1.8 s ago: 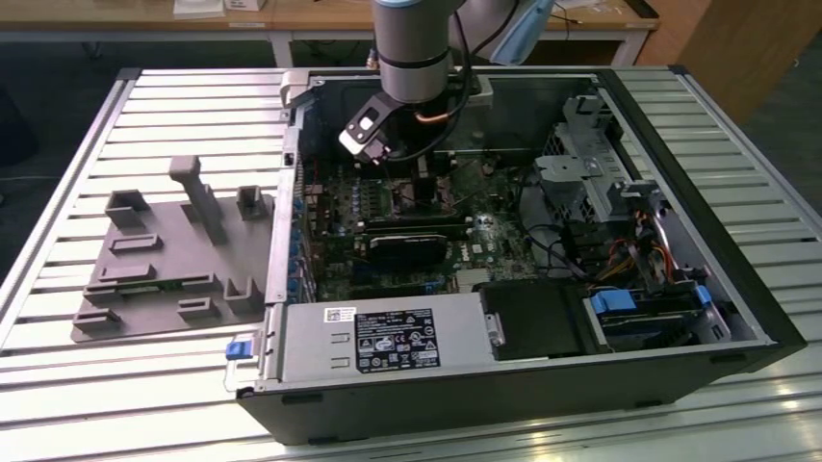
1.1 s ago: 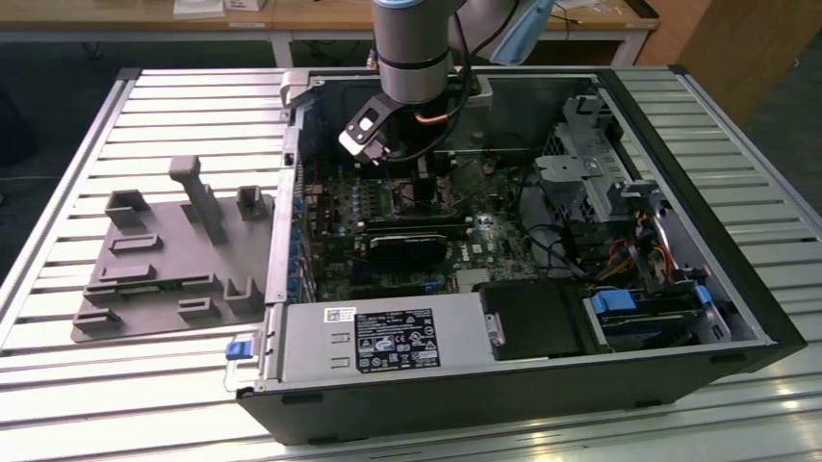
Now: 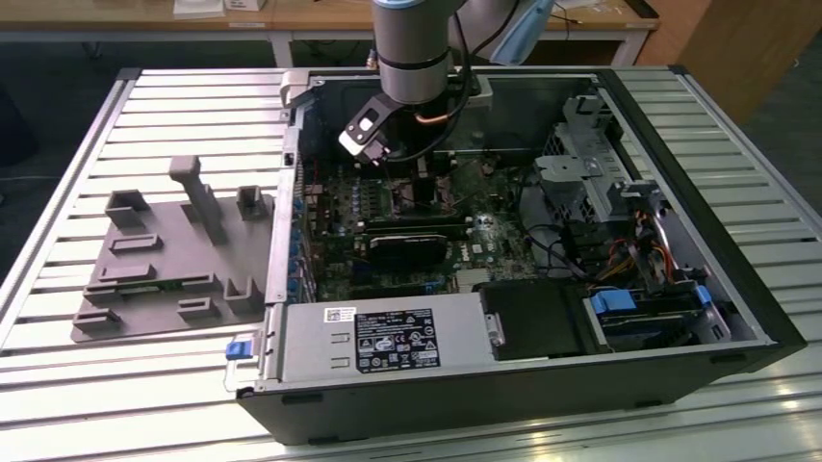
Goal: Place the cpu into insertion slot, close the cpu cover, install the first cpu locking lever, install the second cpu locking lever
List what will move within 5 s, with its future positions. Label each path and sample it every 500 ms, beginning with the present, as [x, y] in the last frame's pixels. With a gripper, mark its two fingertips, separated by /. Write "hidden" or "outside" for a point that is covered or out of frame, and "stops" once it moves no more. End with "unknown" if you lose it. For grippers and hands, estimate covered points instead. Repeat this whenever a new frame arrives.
gripper: [423, 215]/[420, 190] [423, 215]/[420, 190] [424, 213]/[420, 187] [424, 210]/[420, 185] [424, 209]/[420, 184] [424, 209]/[420, 185] [423, 205]/[421, 190] stops

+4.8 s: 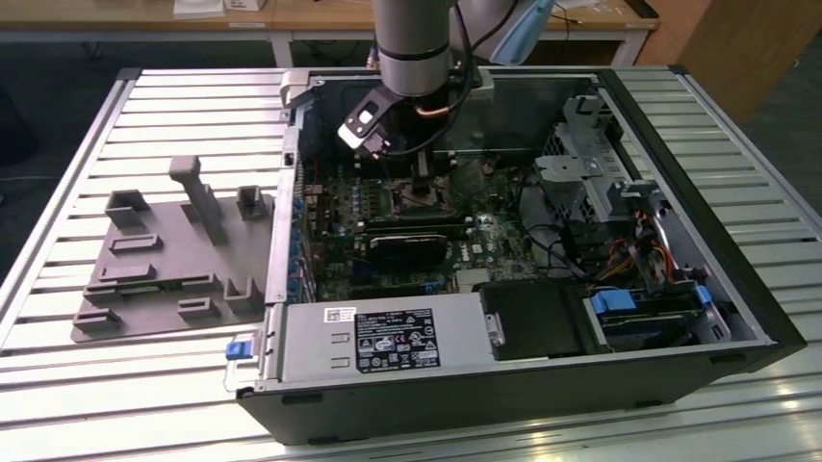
gripper: [422, 199]/[422, 199] [422, 201]/[422, 201] [422, 201]/[422, 201] [422, 202]/[422, 201] [422, 200]/[422, 200] [422, 197]/[422, 197] [423, 191]/[423, 191] [424, 183]/[424, 183] [426, 174]/[426, 174] stops

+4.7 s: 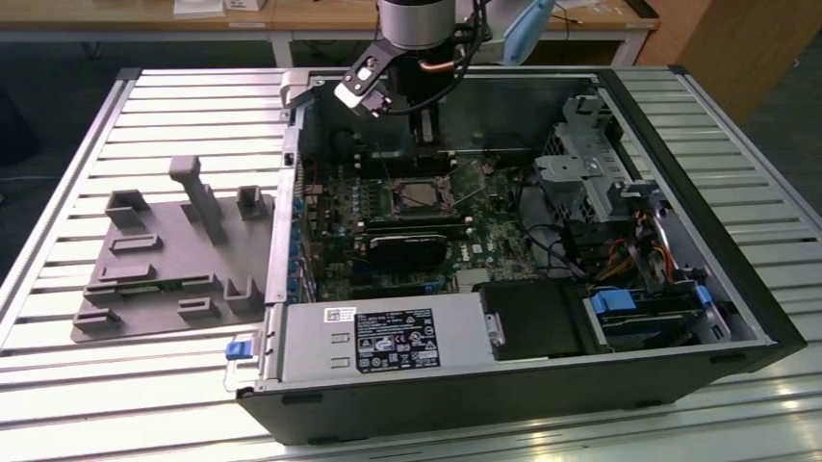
gripper: [426, 174]/[426, 174] [427, 174]/[427, 174] [431, 173]/[431, 173] [437, 173]/[437, 173] [447, 173]/[447, 173] [457, 172]/[457, 172] [467, 171]/[467, 171] [478, 171]/[478, 171] [487, 171]/[487, 171] [493, 172]/[493, 172] [495, 174]/[495, 174]

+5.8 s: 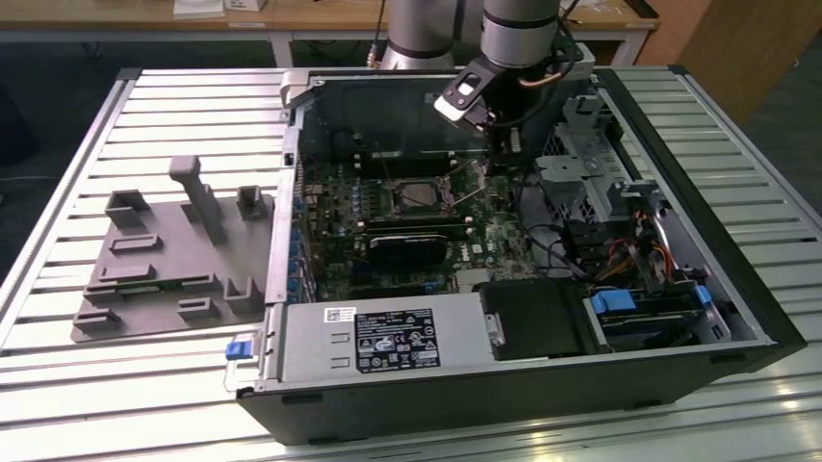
metal CPU cover frame: [465, 182] [465, 182] [465, 182] [464, 181] [463, 180] [462, 179] [461, 178] [459, 178] [453, 176] [448, 176] [443, 176]
gripper: [495, 180]/[495, 180] [495, 181]/[495, 181] [494, 181]/[494, 181] [490, 181]/[490, 181] [484, 182]/[484, 182] [478, 182]/[478, 182] [477, 182]/[477, 182] [476, 182]/[476, 182] [469, 183]/[469, 183] [459, 183]/[459, 183] [454, 184]/[454, 184]

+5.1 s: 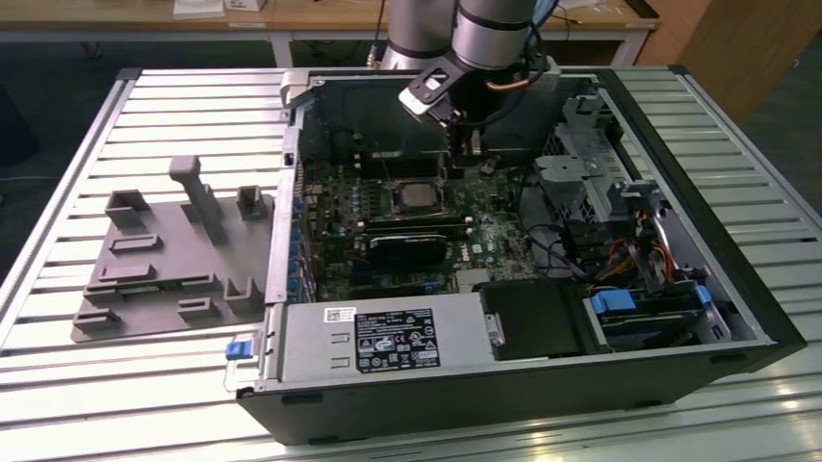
metal CPU cover frame: [442, 176] [426, 188] [420, 193] stops
gripper: [454, 184]/[454, 184] [451, 184]/[451, 184] [451, 184]/[451, 184] [448, 185]/[448, 185] [443, 187]/[443, 187] [439, 189]/[439, 189] [435, 192]/[435, 192] [431, 194]/[431, 194] [423, 194]/[423, 194] stops

